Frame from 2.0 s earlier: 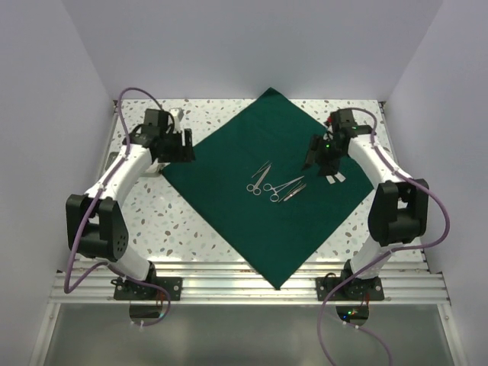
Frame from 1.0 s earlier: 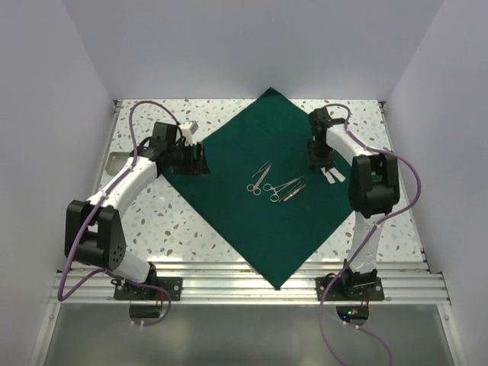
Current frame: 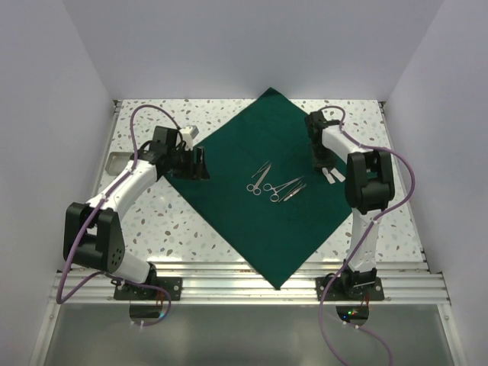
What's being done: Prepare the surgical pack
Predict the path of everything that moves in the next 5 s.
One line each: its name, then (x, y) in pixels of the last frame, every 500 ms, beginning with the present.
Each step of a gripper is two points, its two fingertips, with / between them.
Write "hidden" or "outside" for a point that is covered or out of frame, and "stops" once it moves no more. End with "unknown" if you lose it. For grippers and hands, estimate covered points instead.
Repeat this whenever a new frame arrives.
white flat packet: (328, 175) (329, 176) (327, 177) (321, 176) (286, 166) (245, 169) (241, 173) (237, 177) (235, 176) (233, 174) (227, 196)
robot's left gripper: (194, 176)/(209, 177) (193, 177)/(209, 178) (193, 177)/(208, 178) (198, 179)/(213, 179) (217, 179)/(229, 178) (232, 175)/(232, 178) (236, 177)/(232, 176) (236, 175)/(235, 173) (237, 179)/(234, 171) (236, 178)/(232, 175) (235, 175)/(232, 180)
robot's right gripper: (324, 173)/(329, 172) (325, 175)/(329, 174) (328, 175)/(328, 175) (322, 173)/(322, 173) (288, 164)/(288, 164) (247, 166)/(247, 166) (237, 173)/(237, 173) (236, 175)/(236, 175) (236, 174)/(236, 174) (234, 172)/(234, 172) (232, 170)/(232, 170)

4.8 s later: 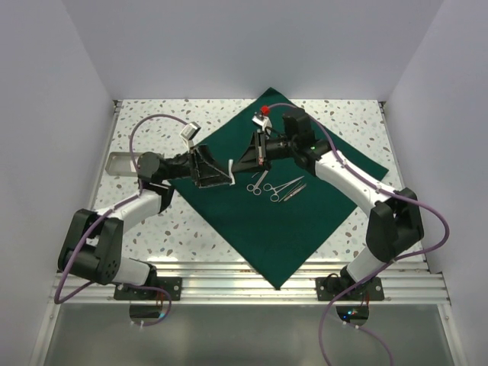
white flat packet: (231, 172) (217, 249) (217, 250) (217, 250) (217, 250) (217, 250) (217, 250) (217, 250) (211, 240) (197, 207) (141, 158)
robot's left gripper: (235, 175)/(232, 180) (235, 175)/(235, 177) (203, 207)/(219, 205) (201, 244)/(219, 239) (210, 241)/(226, 237) (210, 245)/(222, 241) (209, 249)/(219, 247) (212, 251)/(217, 250) (213, 250)/(213, 250) (197, 210)/(197, 210) (140, 157)/(140, 157)
robot's right gripper: (233, 170)/(233, 170) (232, 172)/(232, 172) (255, 196)/(261, 197) (260, 208)/(266, 208) (266, 213)/(272, 213) (272, 221)/(278, 220) (275, 225)/(281, 224) (275, 225)/(281, 224) (275, 224)/(281, 224) (272, 222)/(278, 221) (270, 211)/(276, 210)

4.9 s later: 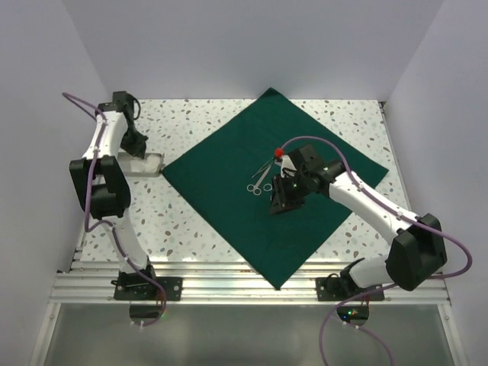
white flat packet: (142, 157) (129, 165) (129, 167) (128, 170) (127, 172) (127, 172) hidden (127, 172) (127, 172) (127, 172) hidden
white flat packet: hidden hidden (337, 174) (337, 174) (337, 174) (337, 174) (335, 173) (318, 167) (285, 170) (261, 175) (211, 160)
robot's left gripper: (142, 158)/(142, 158) (128, 164)/(129, 164) (131, 170)/(138, 160) (144, 156)/(163, 142) (166, 163)/(186, 152) (176, 155)/(195, 144) (195, 158)/(211, 148) (224, 168)/(239, 160) (252, 174)/(261, 168) (255, 174)/(258, 171) (215, 160)/(215, 160)
robot's right gripper: (270, 212)/(276, 212) (282, 193)/(288, 193) (308, 177)/(316, 179) (332, 175)/(343, 176) (340, 169)/(349, 171) (335, 174)/(343, 176) (339, 175)/(339, 175) (326, 165)/(326, 165) (275, 174)/(275, 174) (260, 176)/(260, 176) (261, 171)/(270, 173)

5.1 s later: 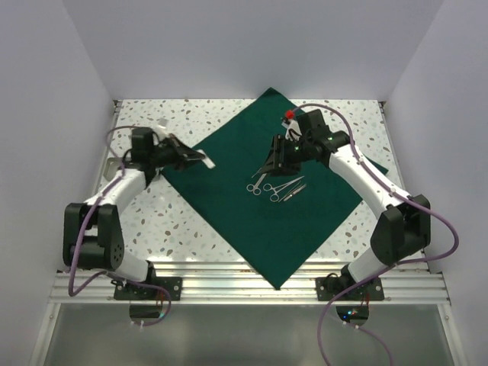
white flat packet: (206, 159) (136, 159) (132, 162) (131, 166) stops
robot's left gripper: (205, 157)/(205, 157) (133, 158)/(133, 158) (127, 161)/(128, 156) (129, 177)/(135, 164) (166, 169)/(177, 159) (194, 173)/(208, 167) (203, 175)/(217, 170) (209, 174)/(227, 169) (220, 180)/(237, 177) (223, 184)/(240, 181) (225, 184)/(242, 181)
robot's right gripper: (261, 172)/(270, 174) (263, 181)/(273, 184) (264, 184)/(274, 186) (276, 182)/(286, 184) (301, 185)/(308, 188) (301, 188)/(307, 191) (301, 186)/(304, 188) (304, 182)/(305, 182) (302, 177)/(307, 179) (292, 191)/(300, 193) (286, 194)/(293, 197)

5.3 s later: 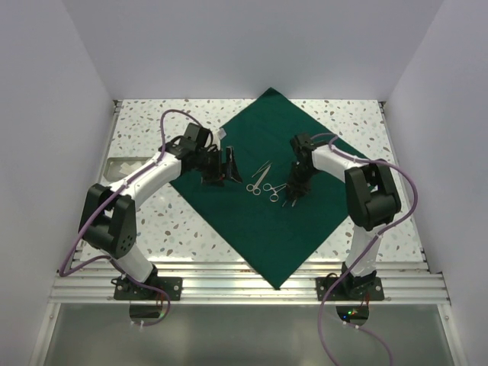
curved-tip steel tweezers: (291, 194) (267, 182) (248, 172) (196, 165) (143, 162) (138, 167) (139, 165) hidden (140, 164) stops
broad steel tweezers: (298, 194) (298, 194) (298, 194) (298, 194) (298, 194) (298, 194) (298, 194) (298, 194) (292, 187) (270, 180) (257, 177)
robot's left gripper: (225, 184)/(242, 181) (236, 176)/(249, 173) (245, 168)/(250, 167) (235, 160)/(235, 160) (136, 160)/(136, 160) (136, 166)/(136, 166) (134, 170)/(136, 155) (148, 165)/(155, 151) (200, 169)/(216, 162) (244, 176)/(257, 176) (253, 182)/(261, 182)
robot's right gripper: (287, 197)/(290, 199) (270, 179)/(270, 179) (247, 179)/(247, 179) (240, 172)/(244, 173) (271, 177)/(284, 180) (273, 180)/(286, 183) (285, 186)/(297, 189) (292, 189)/(303, 191) (296, 190)/(297, 190) (266, 171)/(266, 171) (256, 173)/(256, 173)

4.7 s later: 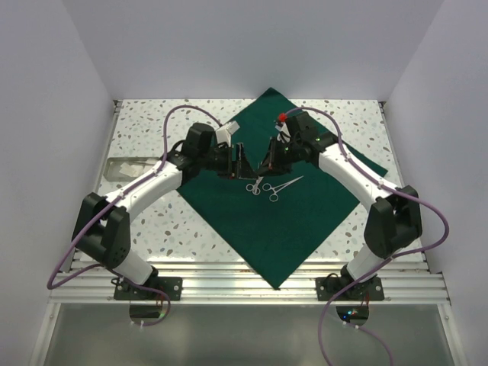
broad steel tweezers: (258, 178) (257, 177) (187, 160) (152, 162) (140, 166) (138, 170) (138, 171) (138, 171) hidden (138, 171) (138, 171)
thin steel tweezers: (261, 169) (261, 169) (261, 169) (261, 169) (261, 169) (261, 169) (260, 169) (258, 166) (252, 156) (242, 162) (237, 161)
robot's left gripper: (246, 177)/(257, 177) (258, 184)/(259, 184) (186, 159)/(186, 159) (147, 160)/(147, 160) (137, 168)/(139, 162) (137, 179)/(142, 164) (146, 169)/(154, 154) (166, 163)/(176, 150) (209, 158)/(220, 151) (231, 168)/(237, 165) (240, 172)/(244, 170)
robot's right gripper: (258, 174)/(259, 174) (255, 173)/(256, 173) (268, 158)/(280, 164) (266, 168)/(278, 174) (260, 162)/(272, 169) (253, 163)/(262, 168) (255, 167)/(264, 172) (259, 168)/(259, 169) (252, 155)/(252, 155) (240, 163)/(240, 163) (237, 161)/(237, 161)

